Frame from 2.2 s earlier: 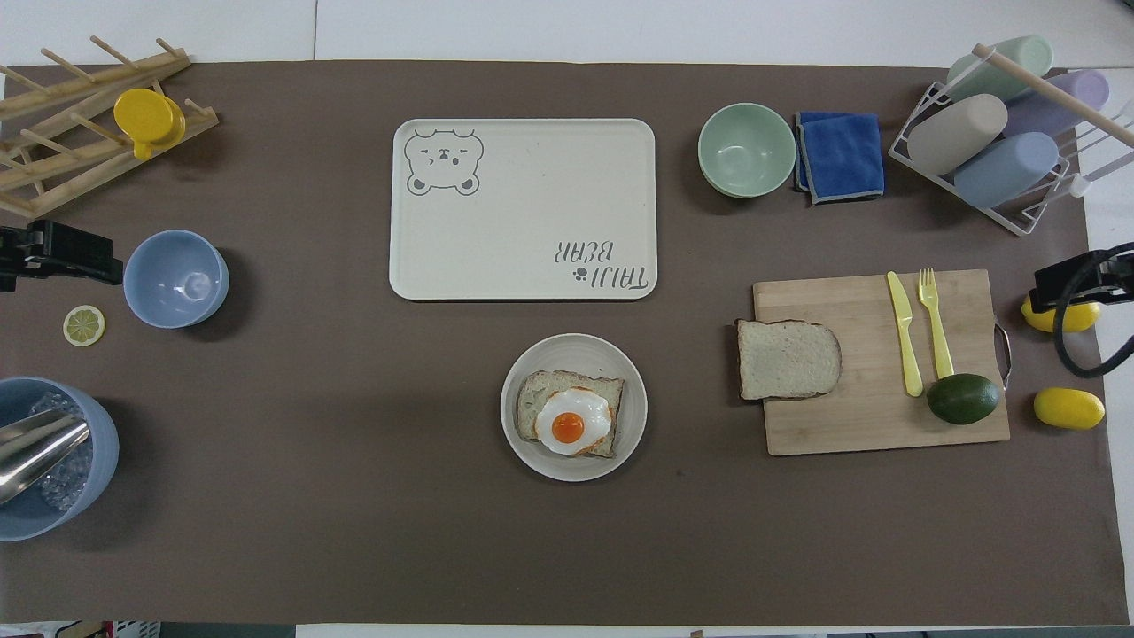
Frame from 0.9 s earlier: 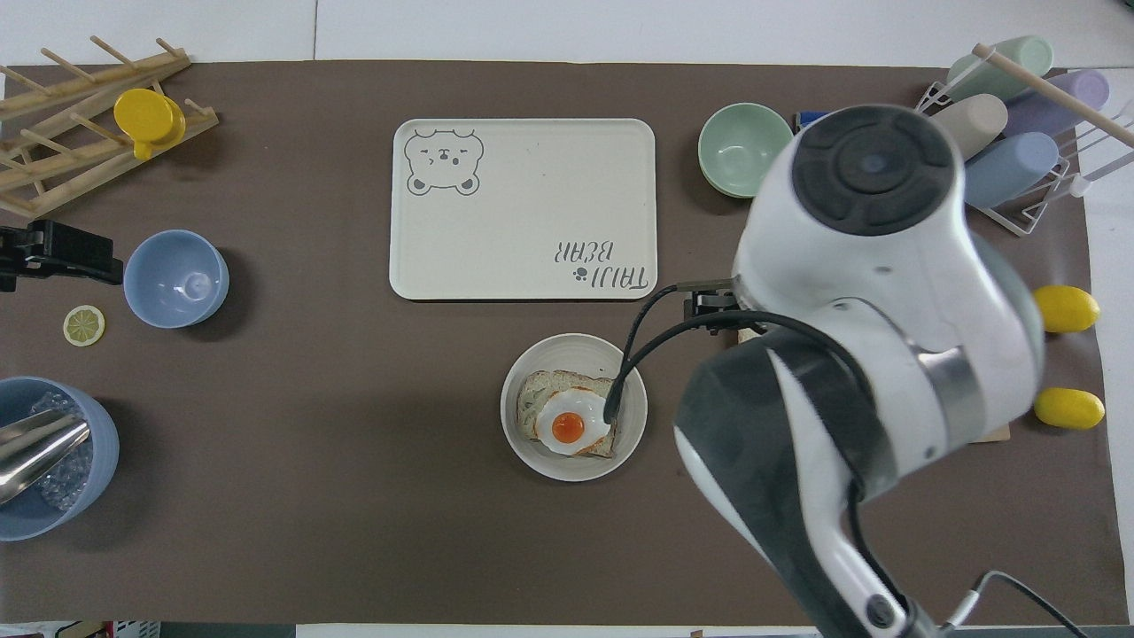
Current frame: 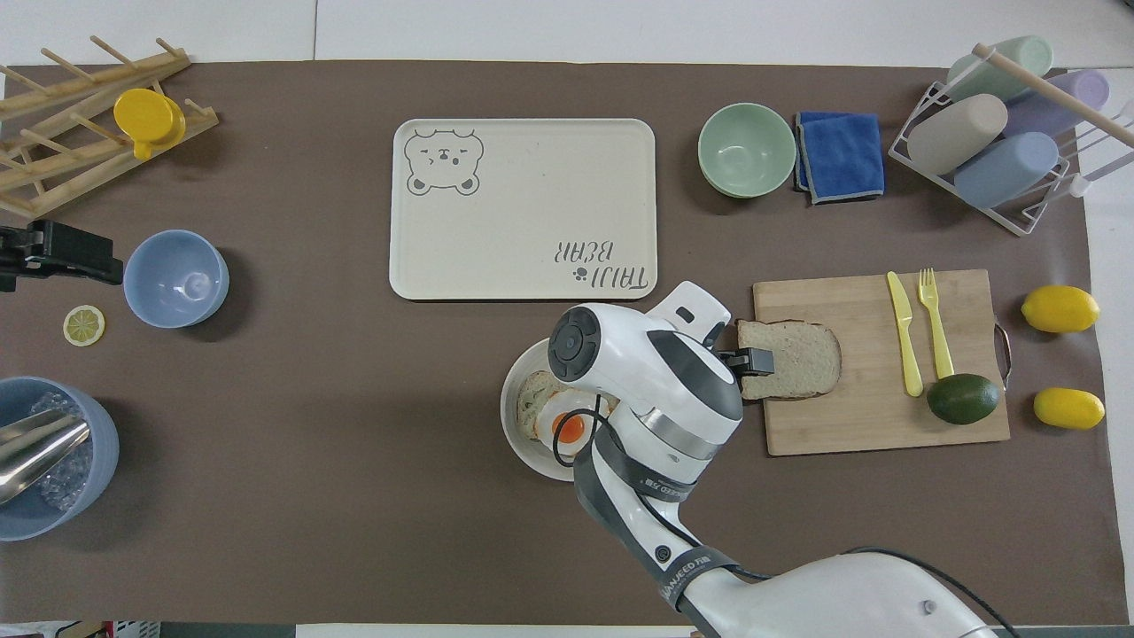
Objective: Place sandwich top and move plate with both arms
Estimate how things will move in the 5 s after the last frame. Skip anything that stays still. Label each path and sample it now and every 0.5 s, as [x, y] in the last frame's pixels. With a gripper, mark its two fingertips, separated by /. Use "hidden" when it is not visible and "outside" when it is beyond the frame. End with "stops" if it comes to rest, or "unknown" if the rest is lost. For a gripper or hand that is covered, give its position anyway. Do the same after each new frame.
plain bread slice: [788, 360] [788, 360] [803, 358] [709, 369] [606, 392] [591, 409] [577, 404] stops
robot's left gripper: [109, 270]/[8, 278] [109, 270]/[8, 278] [109, 270]/[8, 278] [109, 270]/[8, 278] [108, 270]/[7, 278] [108, 270]/[7, 278] [106, 270]/[5, 278] [126, 290]/[27, 298] [275, 365]/[195, 369] [416, 400]/[353, 407] [483, 404]/[429, 412]
robot's right gripper: [770, 361]/[709, 368] [790, 354]/[730, 359] [777, 357]/[756, 358] [641, 360]/[636, 360] [574, 412]/[569, 413] [570, 411]/[565, 412] [562, 395]/[516, 403] [630, 339]/[553, 335] [920, 308]/[822, 301] [1056, 301]/[953, 298] [1070, 302]/[967, 297]

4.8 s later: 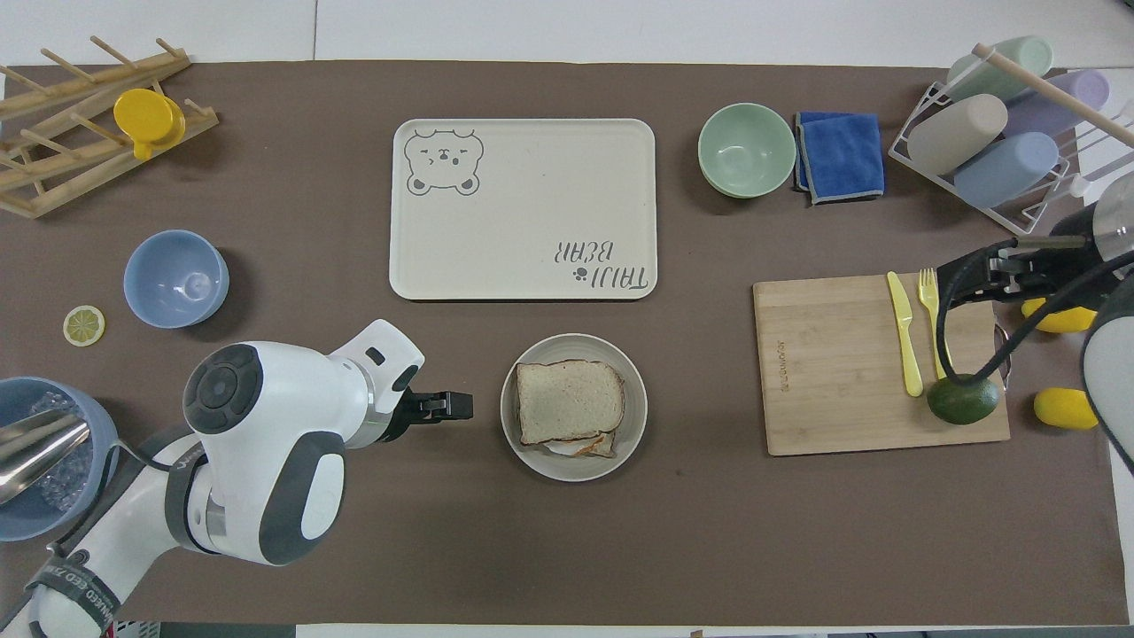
plain bread slice: [571, 401] [571, 401] [571, 401] [571, 401] [569, 394] [567, 387] [557, 342] [508, 245] [483, 178] stops
round white plate: [572, 406] [572, 406] [572, 406] [572, 406] [572, 404] [569, 398] [564, 356] [515, 263] [490, 192] stops
fried egg: [572, 420] [572, 420] [572, 420] [572, 420] [572, 419] [571, 413] [564, 372] [517, 282] [492, 208] stops
bread slice with egg: [571, 413] [571, 413] [571, 413] [571, 413] [571, 411] [567, 405] [560, 364] [513, 273] [488, 201] stops
robot's left gripper: [463, 405]/[403, 412] [497, 404]/[450, 413] [509, 405]/[471, 413] [518, 409]/[492, 415] [508, 411]/[504, 411] [502, 403]/[501, 404] [470, 324]/[468, 325] [427, 248]/[425, 249] [422, 207]/[420, 208] [424, 214]/[423, 215] [421, 195]/[384, 211]
robot's right gripper: [1048, 300]/[947, 297] [1105, 308]/[999, 299] outside/[1055, 301] outside/[1052, 309] stops

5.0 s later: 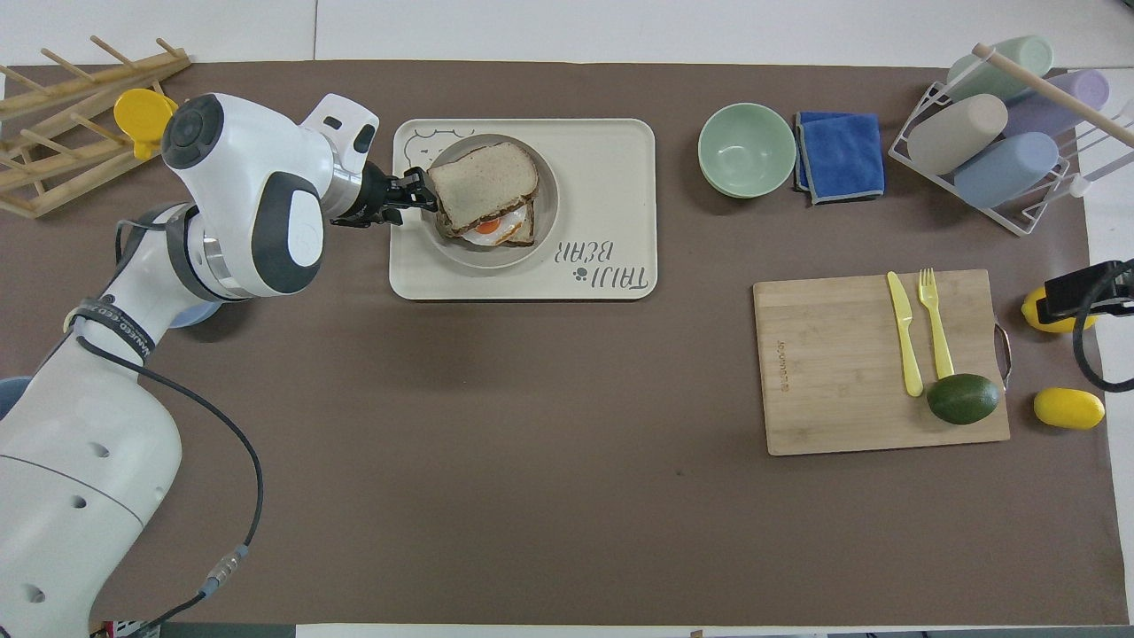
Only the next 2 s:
robot's left gripper: [418, 193]/[379, 210] [287, 186]/[218, 206] [165, 244]/[73, 258] [180, 315]/[88, 326] [159, 307]/[61, 319]

